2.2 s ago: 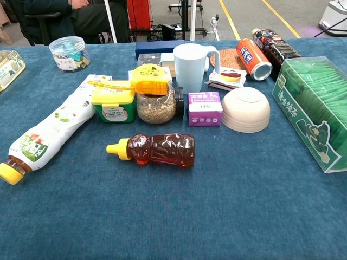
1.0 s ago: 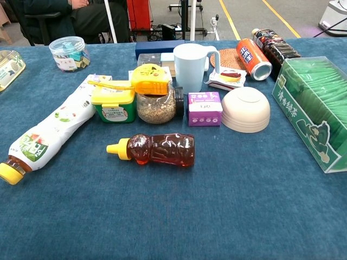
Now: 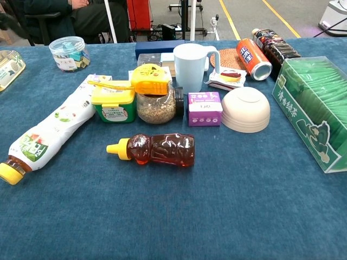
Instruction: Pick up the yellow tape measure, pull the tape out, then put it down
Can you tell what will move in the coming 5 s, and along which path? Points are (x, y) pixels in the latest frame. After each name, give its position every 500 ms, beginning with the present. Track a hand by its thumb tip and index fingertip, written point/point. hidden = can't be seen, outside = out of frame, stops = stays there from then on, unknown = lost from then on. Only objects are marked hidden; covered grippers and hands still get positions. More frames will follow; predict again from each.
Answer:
yellow tape measure: (150, 80) (150, 80) (150, 80) (150, 80) (150, 80) (150, 80) (150, 80) (152, 76) (153, 67) (146, 57) (143, 47)
left robot hand: (0, 76)/(26, 37) (41, 73)/(81, 29) (78, 77)/(115, 39) (108, 82)/(140, 48) (131, 85)/(159, 54) (142, 88)/(167, 59) (146, 90)/(166, 66) (149, 88)/(165, 66) (150, 80)/(164, 57) (142, 71)/(162, 47) (137, 61)/(161, 39)

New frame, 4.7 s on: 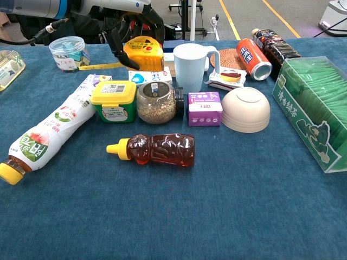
yellow tape measure: (144, 54) (142, 42) (139, 31) (151, 30) (169, 42) (184, 52) (189, 51) (192, 51) (194, 54) (189, 57) (183, 57)
left robot hand: (138, 68)/(161, 45) (137, 55)/(160, 33) (134, 44)/(156, 21) (146, 43)/(168, 20) (163, 54)/(188, 32) (177, 63)/(201, 42) (184, 62)/(205, 41) (187, 63)/(207, 41) (188, 66)/(208, 44) (184, 69)/(204, 47) (179, 68)/(198, 47)
right robot hand: outside (344, 58)/(325, 19) (278, 42)/(263, 19) (231, 55)/(232, 14) (220, 64)/(228, 9) (219, 63)/(230, 10) (213, 63)/(225, 13) (208, 65)/(221, 18) (205, 66)/(220, 21) stops

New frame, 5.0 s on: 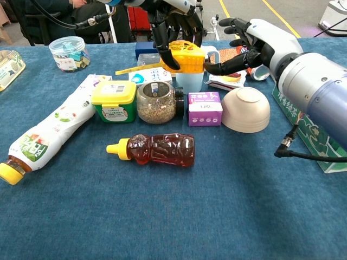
yellow tape measure: (183, 57) (178, 58) (176, 59) (177, 58) (175, 56) (173, 54) (166, 52) (149, 49) (128, 44) (105, 46) (83, 48)
left robot hand: (179, 68)/(198, 47) (173, 69)/(192, 48) (171, 70)/(190, 49) (172, 69)/(191, 48) (171, 67)/(190, 46) (168, 66)/(187, 44) (161, 63)/(180, 43) (144, 60)/(163, 40) (124, 55)/(143, 35) (100, 56)/(120, 37) (79, 59)/(99, 40)
right robot hand: (204, 66)/(220, 23) (208, 63)/(219, 27) (210, 60)/(216, 42) (212, 58)/(213, 52) (218, 56)/(219, 52) (220, 58)/(220, 53) (230, 54)/(231, 49) (243, 48)/(244, 44) (252, 46)/(253, 42) (266, 41)/(268, 36) (278, 36)/(279, 32)

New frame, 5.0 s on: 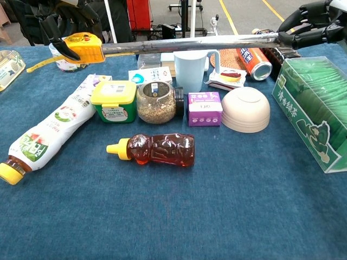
yellow tape measure: (83, 48) (82, 49) (92, 48) (119, 44) (123, 48) (106, 63) (98, 75) (99, 76) (100, 77) (102, 80) (101, 80)
left robot hand: (79, 59)/(99, 40) (78, 59)/(98, 40) (88, 58)/(107, 39) (115, 54)/(133, 34) (119, 58)/(137, 37) (101, 73)/(120, 53) (94, 86)/(113, 66) (95, 88)/(114, 67) (95, 87)/(116, 65) (89, 79)/(117, 50) (70, 56)/(94, 23)
right robot hand: (278, 36)/(279, 32) (278, 36)/(279, 32) (268, 34)/(267, 32) (240, 31)/(237, 31) (244, 25)/(235, 27) (263, 21)/(249, 23) (274, 18)/(260, 20) (281, 14)/(266, 16) (285, 13)/(269, 15) (288, 11)/(273, 13) (300, 5)/(285, 7)

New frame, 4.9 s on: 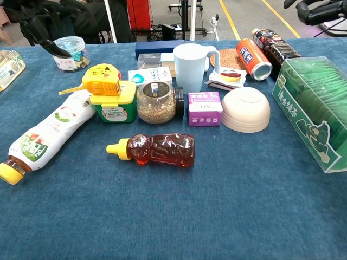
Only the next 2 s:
robot's left hand: (86, 34) (12, 11) outside outside outside
robot's right hand: outside (333, 6) outside outside outside

